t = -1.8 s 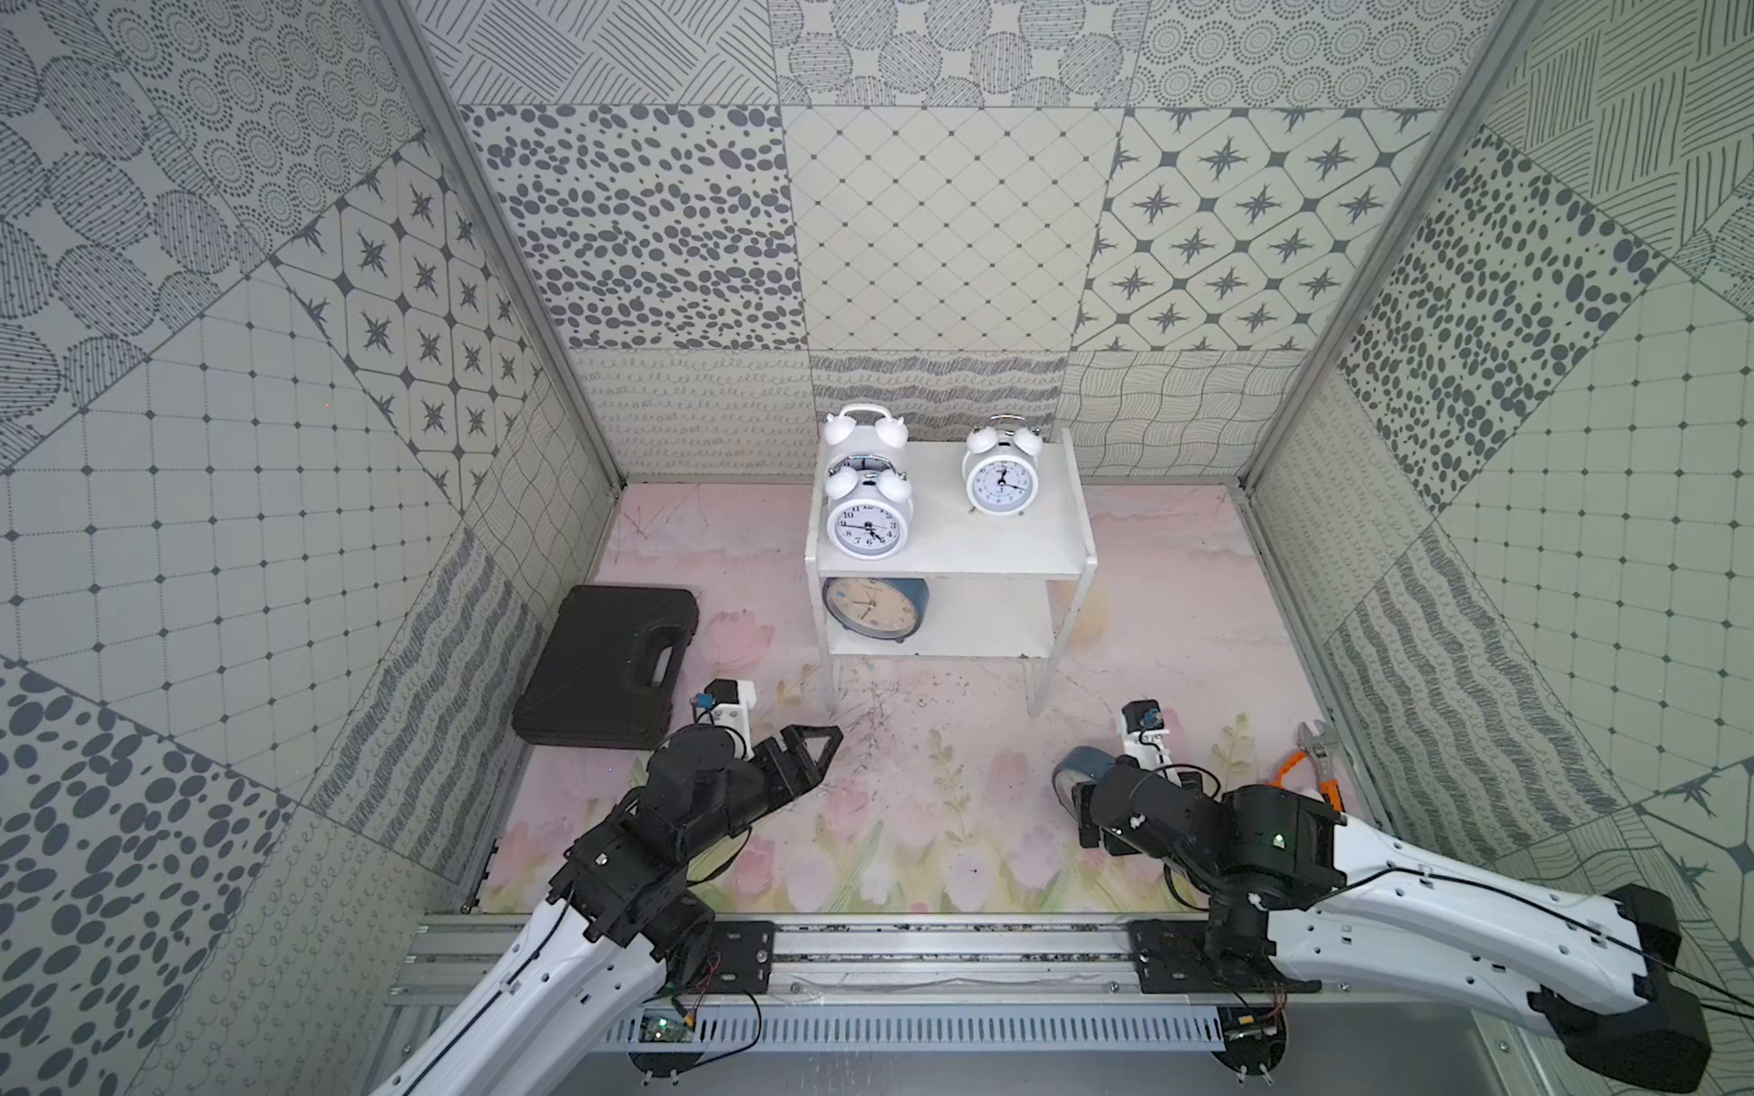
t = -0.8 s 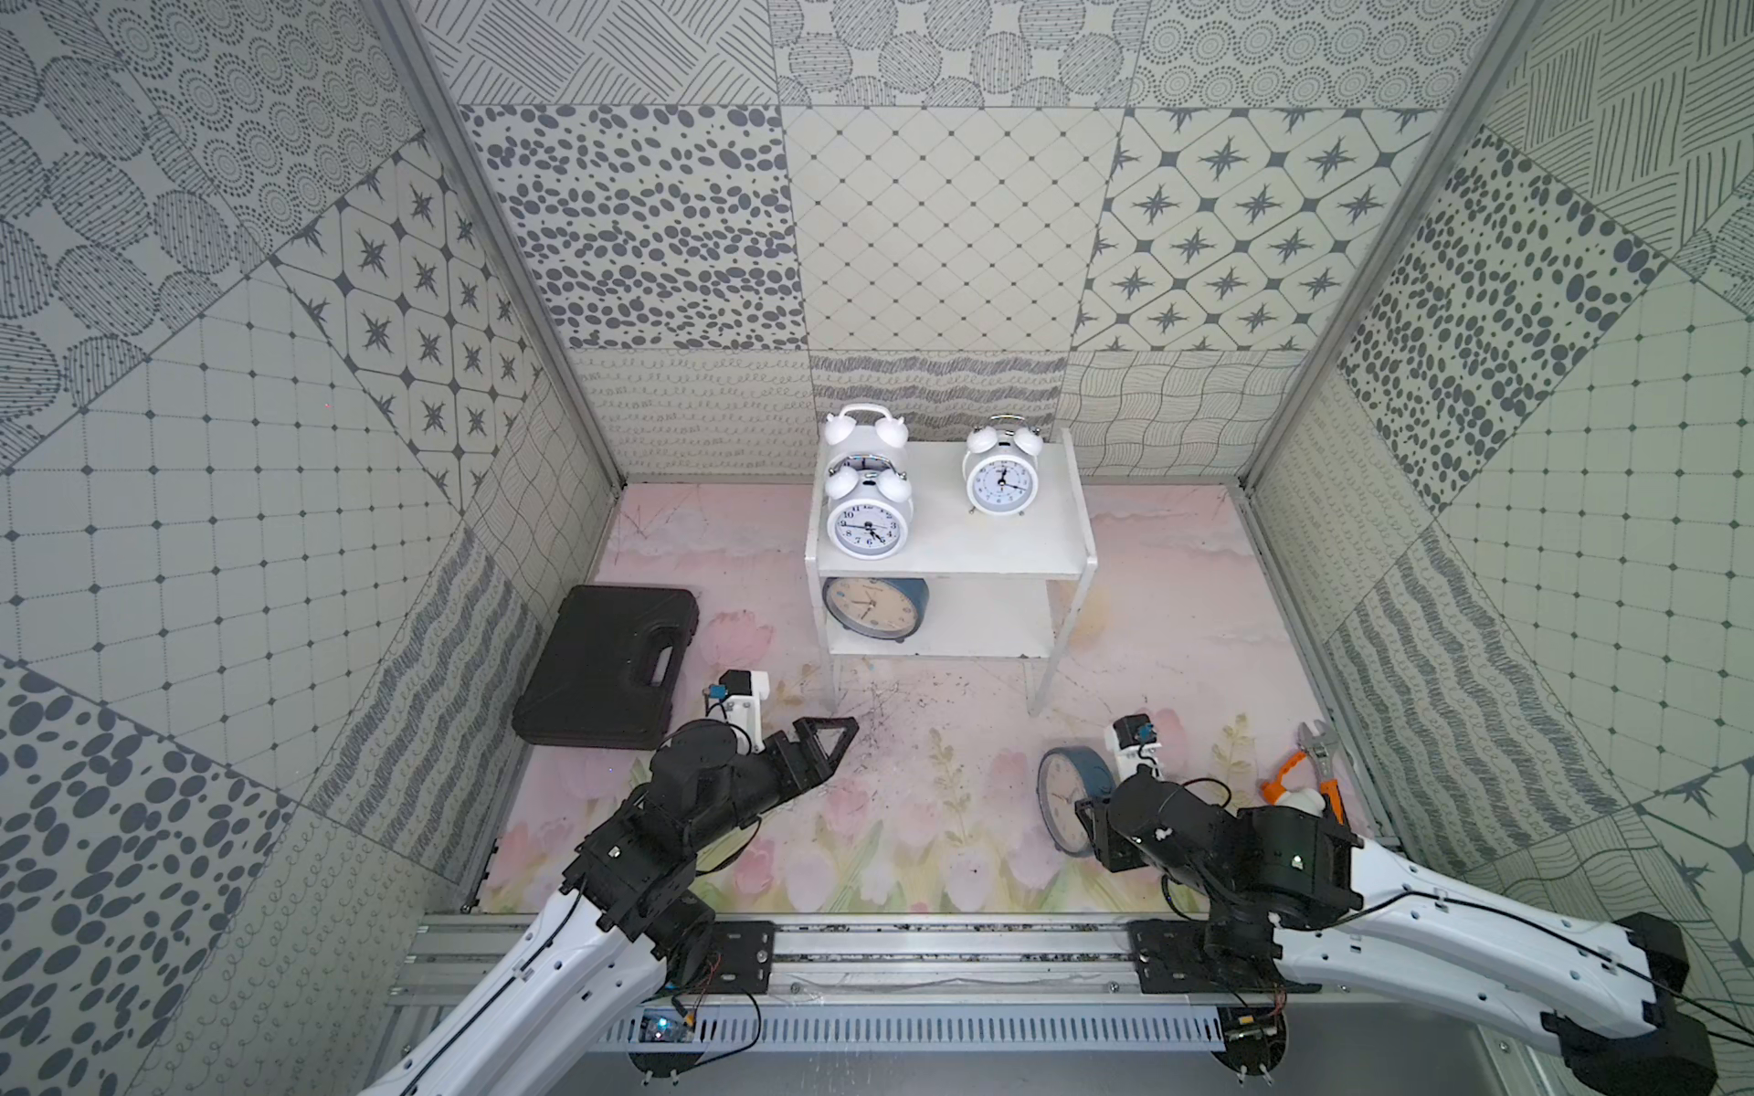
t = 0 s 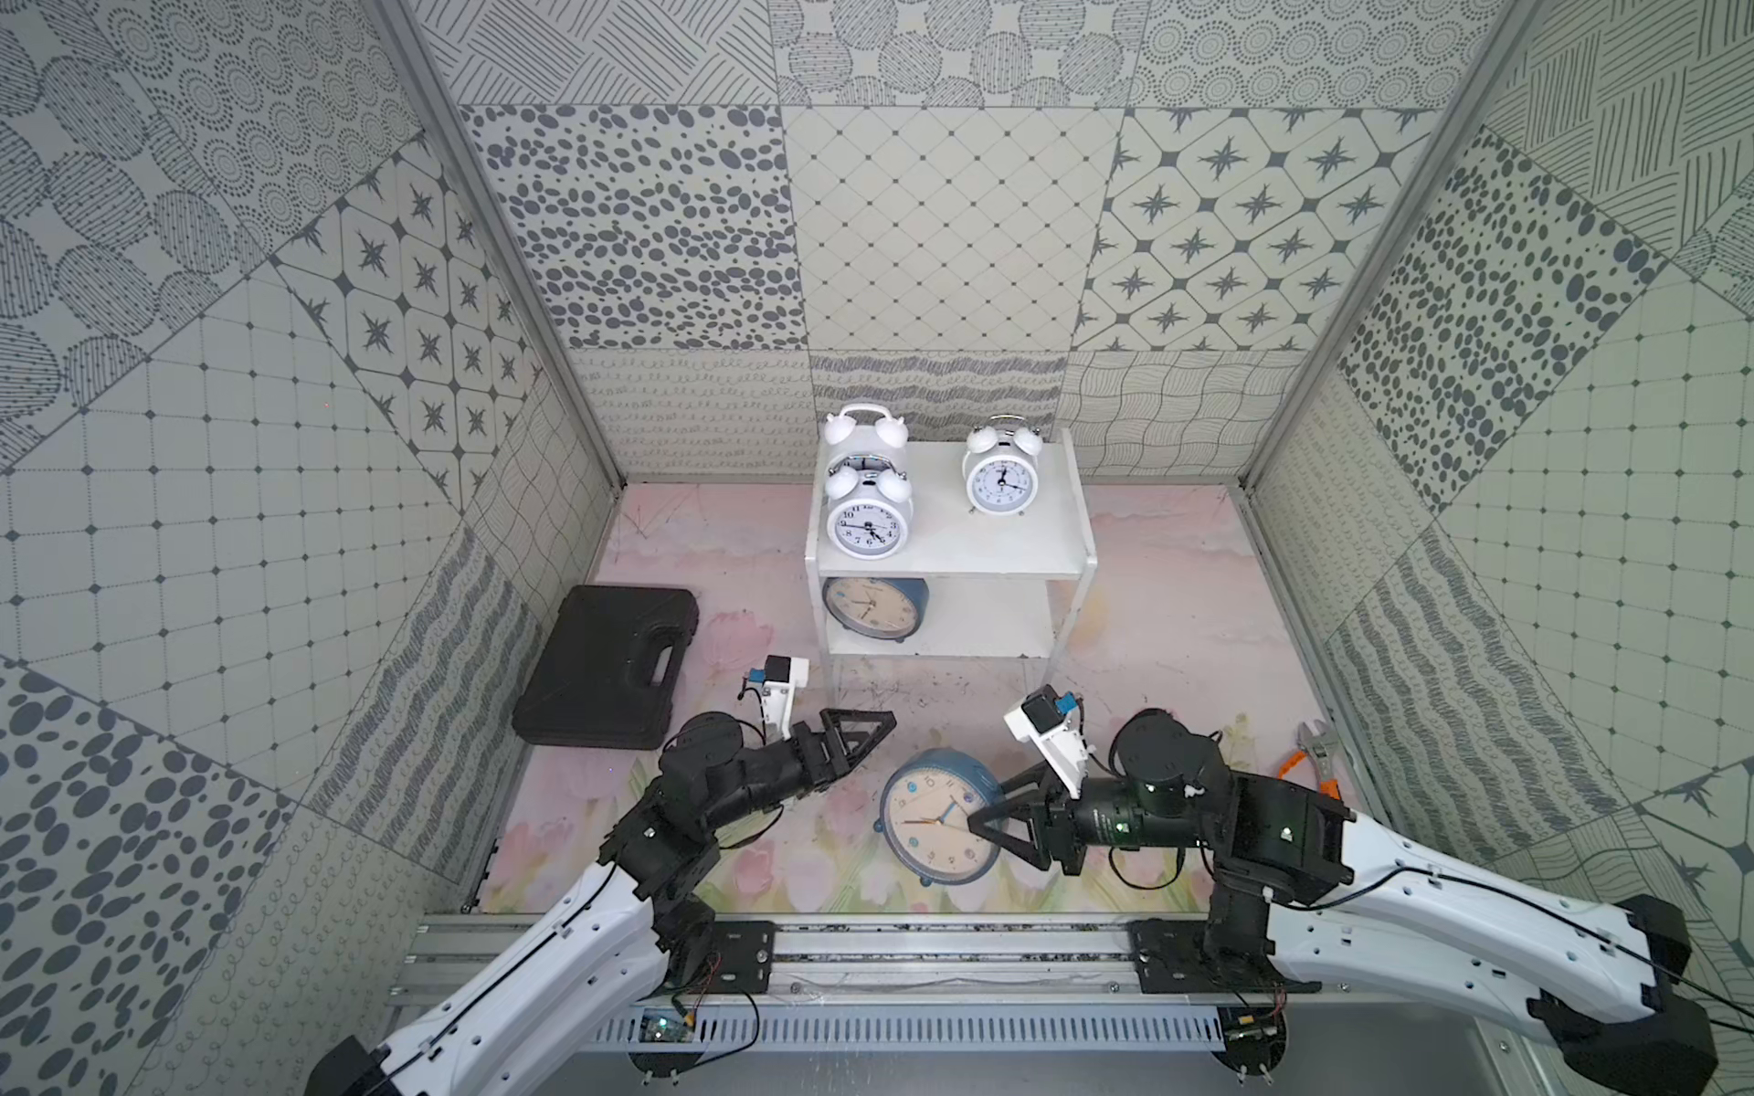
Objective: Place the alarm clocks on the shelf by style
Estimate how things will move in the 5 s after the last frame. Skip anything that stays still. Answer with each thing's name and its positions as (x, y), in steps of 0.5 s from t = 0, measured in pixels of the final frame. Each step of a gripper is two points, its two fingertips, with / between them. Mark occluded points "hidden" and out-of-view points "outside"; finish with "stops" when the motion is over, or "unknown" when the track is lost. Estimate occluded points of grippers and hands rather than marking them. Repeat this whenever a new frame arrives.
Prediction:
blue round alarm clock: (940, 817) (929, 785) (925, 762) (925, 755) (915, 745) (903, 727) (893, 710) (888, 704) (886, 706) (881, 721) (936, 710)
robot's left gripper: (870, 738)/(892, 720) (906, 713)/(901, 705) (910, 717)/(899, 713) (907, 717)/(901, 718) (890, 706)/(887, 704) (871, 687)/(867, 683) (858, 675)/(851, 670) (852, 672)/(842, 667) (850, 671)/(839, 667) (848, 680)/(836, 674) (839, 685)/(837, 670)
robot's right gripper: (971, 821)/(984, 799) (962, 774)/(967, 759) (961, 753)/(965, 741) (961, 750)/(964, 738) (971, 721)/(982, 705) (962, 757)/(982, 740) (929, 748)/(945, 735) (919, 745)/(925, 736) (917, 740)/(921, 732) (917, 742)/(923, 733) (952, 743)/(966, 730)

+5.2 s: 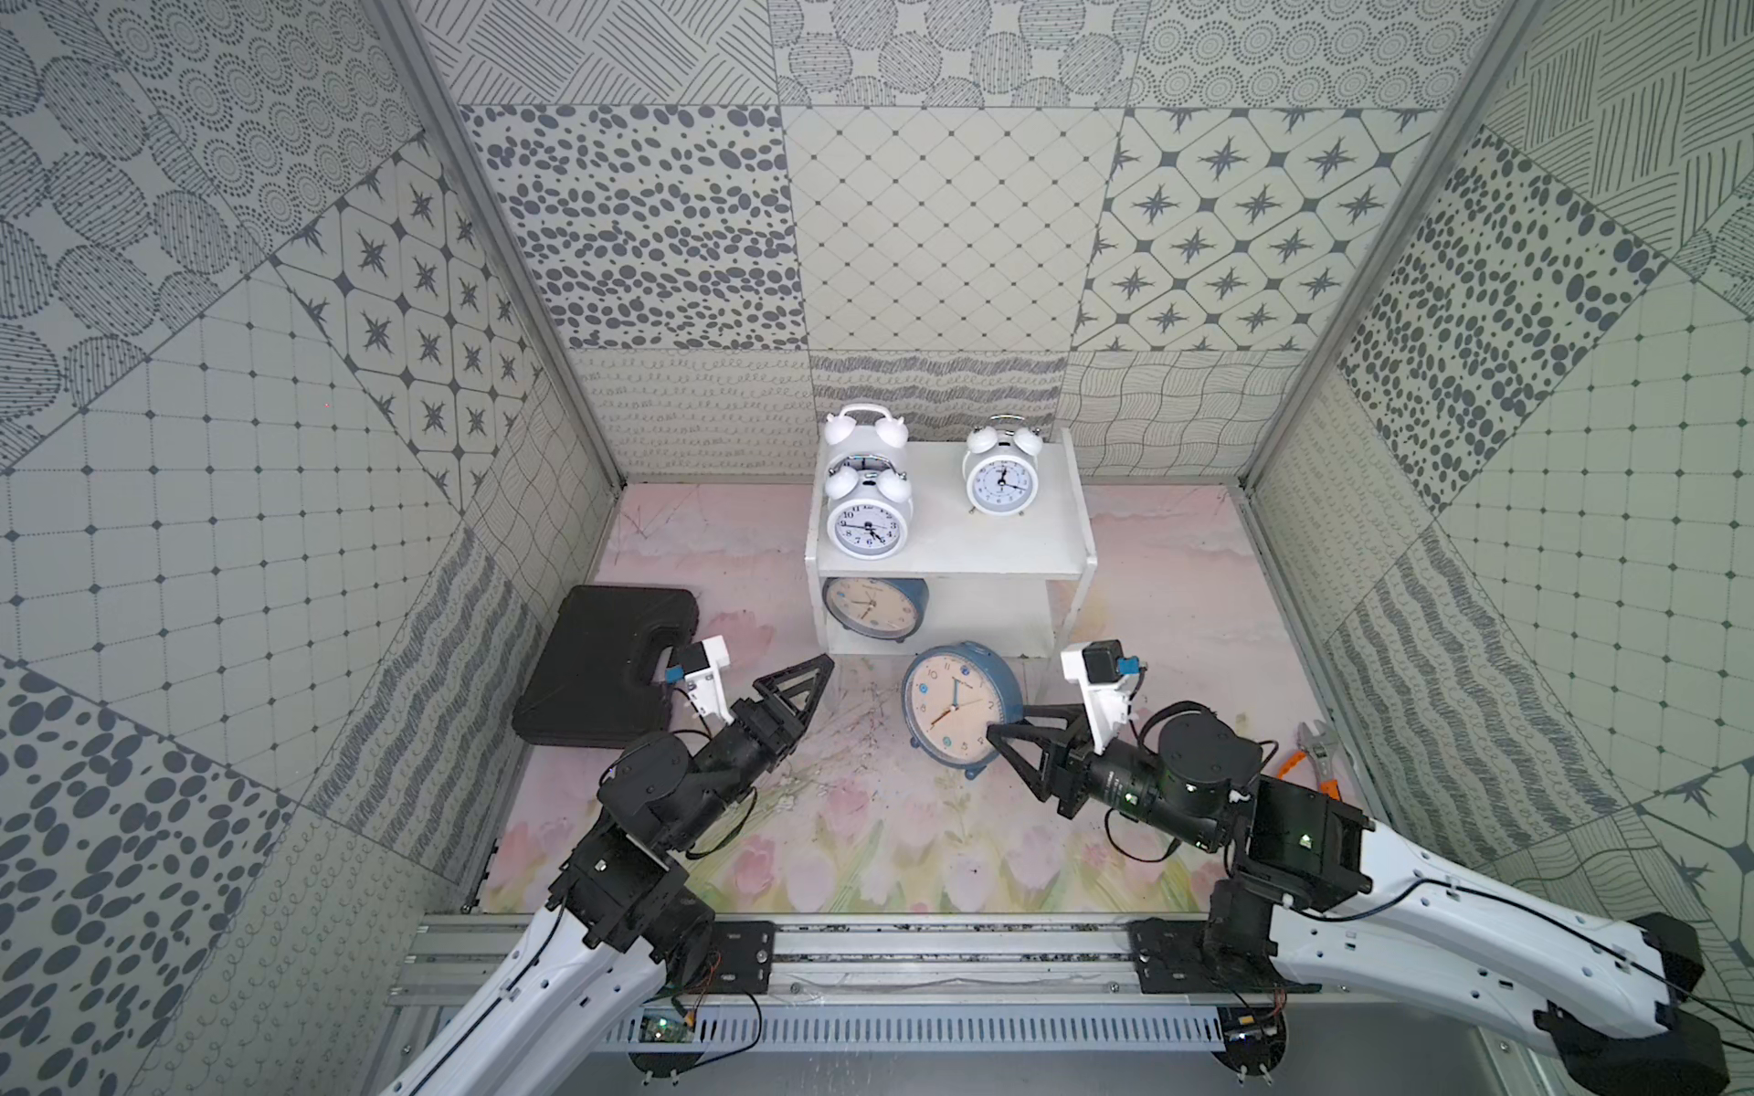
blue round alarm clock: (962, 704) (983, 652) (984, 624) (978, 616) stops
robot's left gripper: (820, 681)/(830, 661) (793, 721)/(826, 697) (788, 735)/(826, 714) stops
robot's right gripper: (988, 729)/(1008, 714) (1006, 684)/(1034, 665) (994, 650)/(1025, 635) (981, 646)/(1012, 633) (978, 635)/(1008, 622) (976, 638)/(1011, 623) (988, 633)/(1031, 619) (1006, 627)/(1052, 618) (1029, 646)/(1045, 640) (985, 652)/(1000, 646) (1011, 626)/(1027, 622)

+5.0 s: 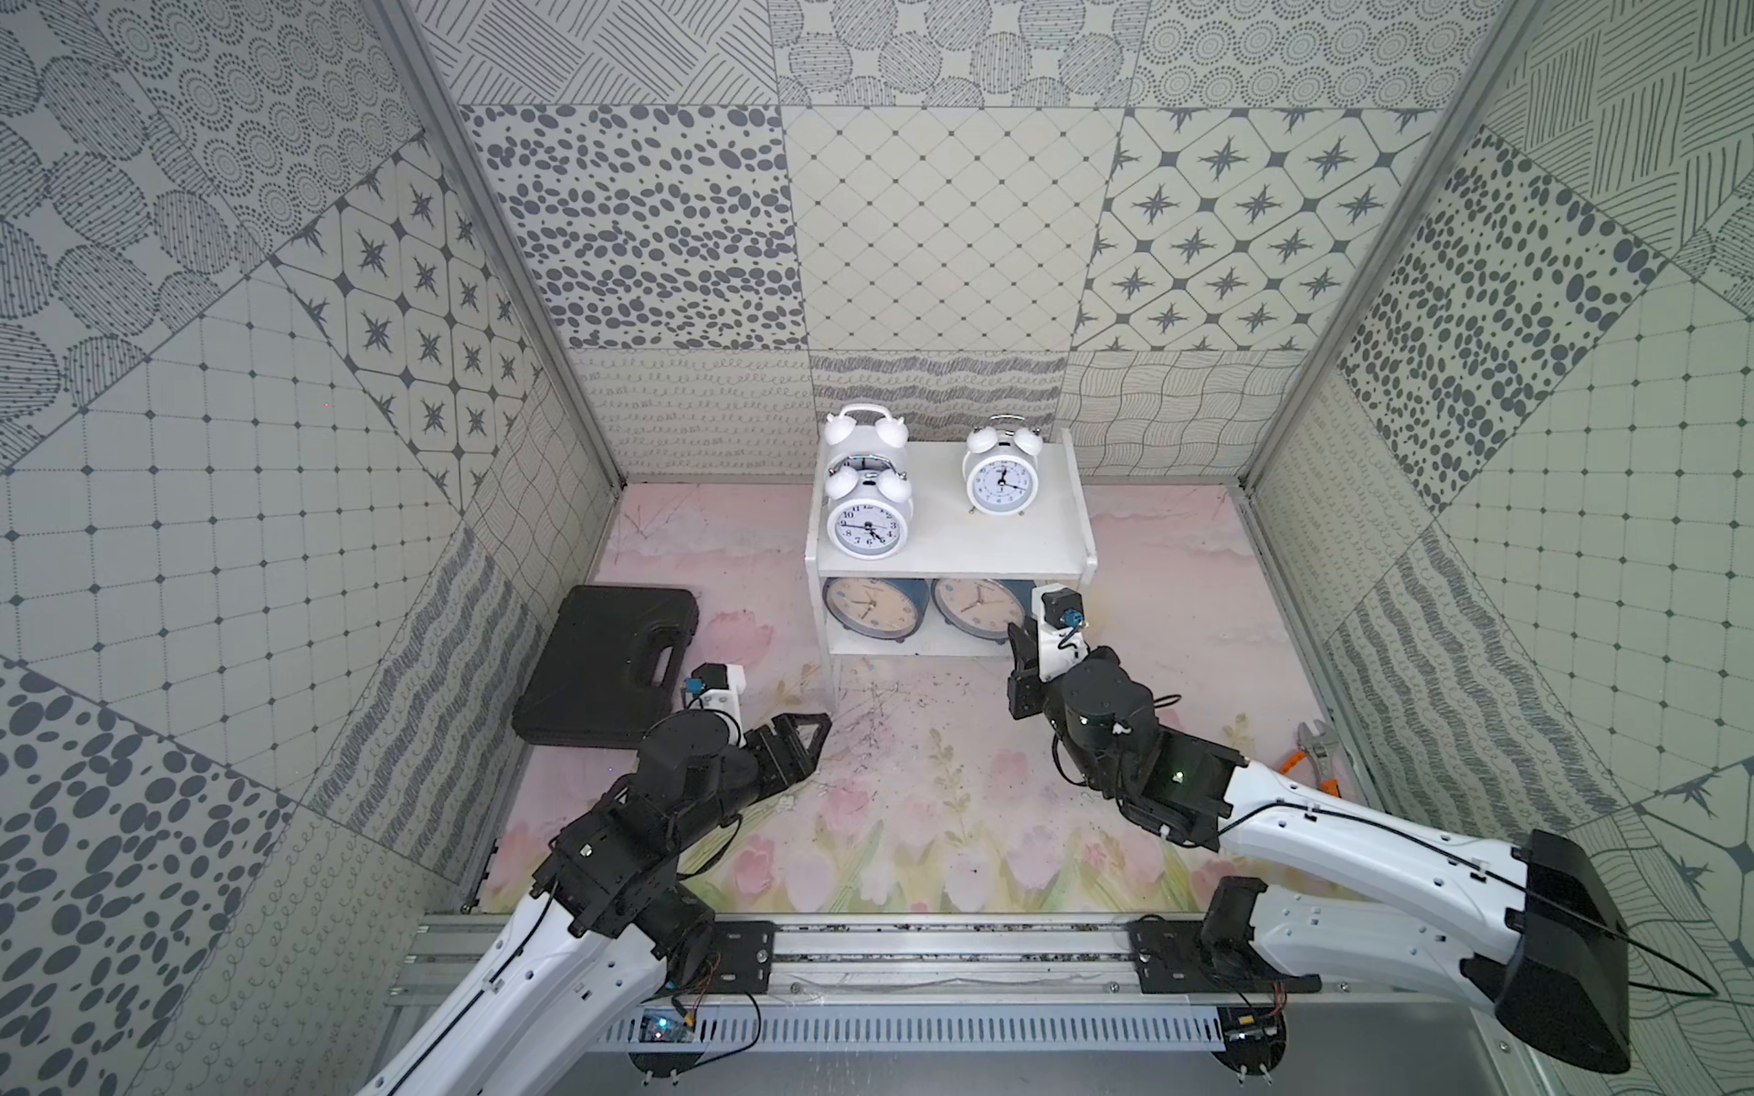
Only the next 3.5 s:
black plastic tool case: (606, 666) (606, 666) (606, 666) (606, 666) (606, 666) (611, 660) (630, 636) (630, 636)
robot's left gripper: (789, 739)/(828, 720) (786, 743)/(825, 724) (747, 671)/(802, 648) (639, 551)/(715, 520) (634, 691)/(703, 668) (630, 672)/(696, 644) (664, 635)/(730, 619) (672, 632)/(738, 620)
robot's right gripper: (1011, 626)/(1027, 622) (1023, 622)/(1047, 617) (1081, 600)/(1130, 580) (1162, 531)/(1241, 546) (1209, 664)/(1285, 697) (1151, 652)/(1217, 667) (1132, 614)/(1196, 622) (1127, 618)/(1191, 623)

